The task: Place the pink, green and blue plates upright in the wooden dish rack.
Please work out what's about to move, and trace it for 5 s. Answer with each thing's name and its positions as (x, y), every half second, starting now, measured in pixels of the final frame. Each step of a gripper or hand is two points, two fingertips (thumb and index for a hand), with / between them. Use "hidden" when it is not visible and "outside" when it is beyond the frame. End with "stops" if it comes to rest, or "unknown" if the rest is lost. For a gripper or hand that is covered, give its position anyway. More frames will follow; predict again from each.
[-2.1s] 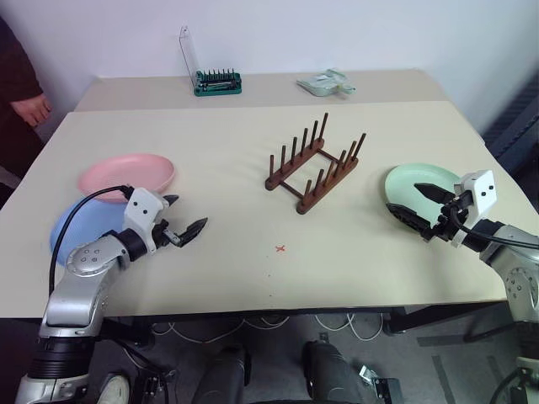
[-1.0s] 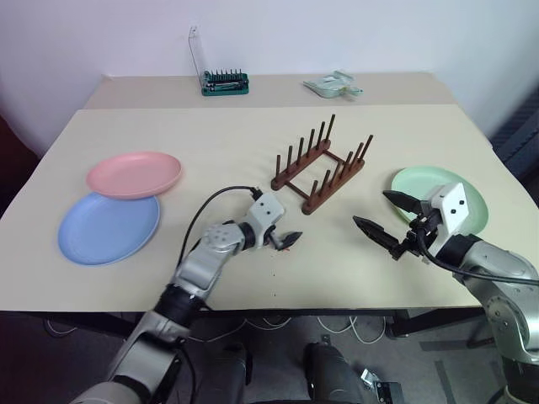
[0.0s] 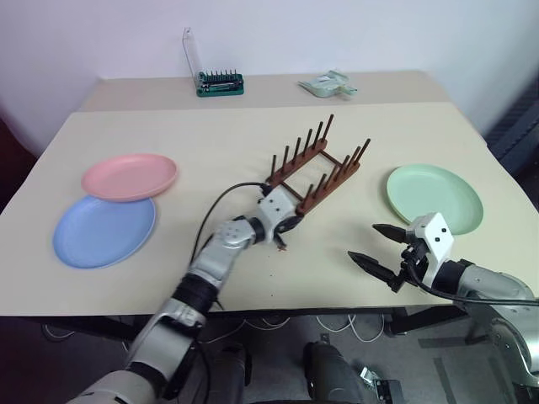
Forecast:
wooden dish rack: (316, 169) (318, 190) (326, 201) (325, 201) (321, 194) (316, 178) stops
pink plate: (129, 178) (129, 178) (129, 178) (129, 178) (129, 178) (129, 178) (129, 178) (129, 178) (129, 178) (129, 176) (159, 149)
left gripper: (294, 205)/(305, 215) (281, 218)/(286, 234) (275, 232)/(279, 251) (278, 244)/(282, 258) (292, 233)/(296, 241) (283, 209)/(289, 215) (270, 220)/(275, 228) (81, 139)/(123, 136) (74, 192)/(99, 178) (98, 189)/(102, 185) (110, 157)/(114, 152)
right gripper: (372, 226)/(348, 252) (376, 235)/(352, 261) (381, 238)/(360, 260) (379, 233)/(368, 244) (368, 222)/(364, 225) (356, 203)/(352, 206) (380, 216)/(376, 220) (350, 215)/(347, 218) (339, 217)/(337, 221) (339, 221)/(338, 224) (334, 198)/(331, 210)

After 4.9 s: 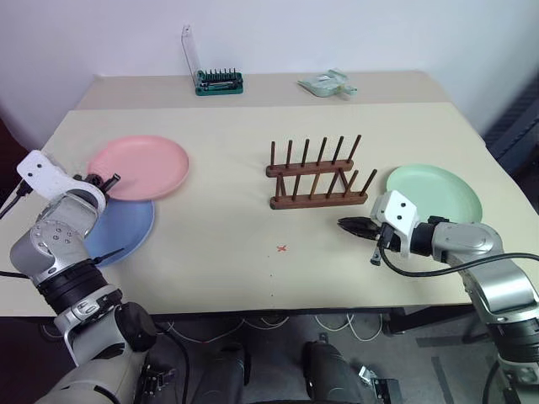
pink plate: (138, 167) (243, 76) (303, 68) (295, 75) (372, 77) (366, 100) (368, 112) (372, 125) (371, 137) (369, 148) (369, 148)
left gripper: (91, 179)/(95, 174) (184, 67)/(191, 63) (239, 48)/(249, 44) (221, 48)/(247, 43) (189, 109)/(223, 120) (283, 205)/(296, 233) (287, 211)/(301, 239) (289, 212)/(304, 239) (289, 212)/(304, 238) (289, 211)/(305, 237) (296, 209)/(310, 236)
right gripper: (339, 220)/(338, 223) (315, 113)/(302, 157) (287, 118)/(284, 151) (291, 131)/(292, 140) (369, 117)/(355, 125) (389, 117)/(365, 122) (391, 120)/(370, 123) (396, 125)/(377, 126) (430, 133)/(410, 137) (465, 141)/(442, 148) (433, 214)/(406, 238)

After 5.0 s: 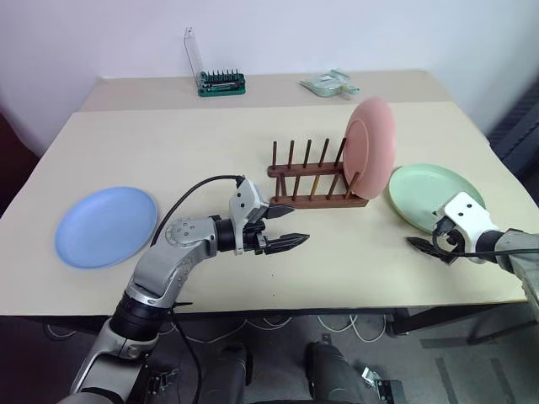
green plate: (435, 199) (452, 194) (428, 21) (326, 62) (322, 108) (323, 137) (323, 149) stops
blue plate: (103, 228) (103, 228) (103, 228) (103, 228) (103, 228) (103, 228) (103, 228) (103, 228) (102, 225) (101, 218) (100, 210)
left gripper: (296, 209)/(310, 236) (294, 208)/(309, 235) (296, 206)/(311, 233) (278, 205)/(294, 228) (278, 205)/(294, 228) (277, 207)/(293, 232) (276, 210)/(292, 235) (249, 187)/(271, 207) (183, 164)/(209, 176) (119, 199)/(135, 203) (56, 233)/(61, 230)
right gripper: (433, 214)/(406, 238) (432, 209)/(425, 214) (420, 51)/(399, 57) (347, 66)/(322, 70) (338, 104)/(318, 104) (336, 125)/(320, 124) (337, 126)/(320, 125) (333, 104)/(311, 123) (313, 91)/(285, 141) (292, 103)/(270, 153) (271, 115)/(255, 165)

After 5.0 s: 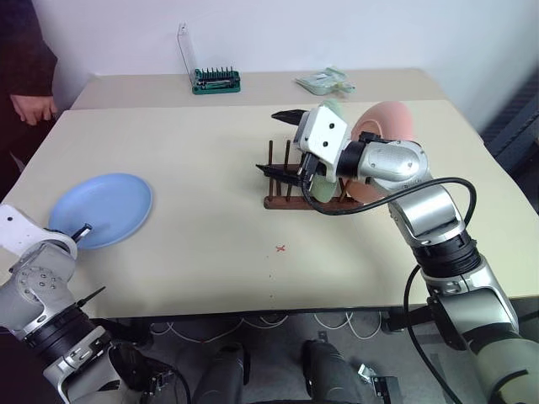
blue plate: (100, 210) (176, 105) (237, 77) (248, 82) (247, 61) (265, 73) (268, 98) (273, 119) (278, 141) (282, 150) (282, 150)
left gripper: (56, 233)/(61, 230) (115, 110)/(121, 106) (170, 71)/(177, 66) (167, 63)/(186, 57) (76, 84)/(117, 75) (184, 161)/(216, 174) (224, 188)/(250, 207) (225, 191)/(250, 211) (224, 191)/(250, 211) (228, 192)/(254, 212) (258, 209)/(280, 232)
right gripper: (271, 115)/(255, 165) (266, 111)/(255, 164) (254, 120)/(251, 169) (249, 139)/(251, 154) (242, 118)/(238, 124) (266, 92)/(250, 96) (271, 98)/(253, 99) (279, 109)/(258, 107) (286, 121)/(258, 117) (307, 72)/(270, 93) (420, 96)/(409, 106)
human hand: (56, 112)/(48, 120) (15, 129)/(9, 138) outside outside outside outside (35, 119)/(31, 129) (34, 116)/(31, 125) (28, 116)/(24, 124) (13, 124)/(7, 132) (16, 125)/(11, 133)

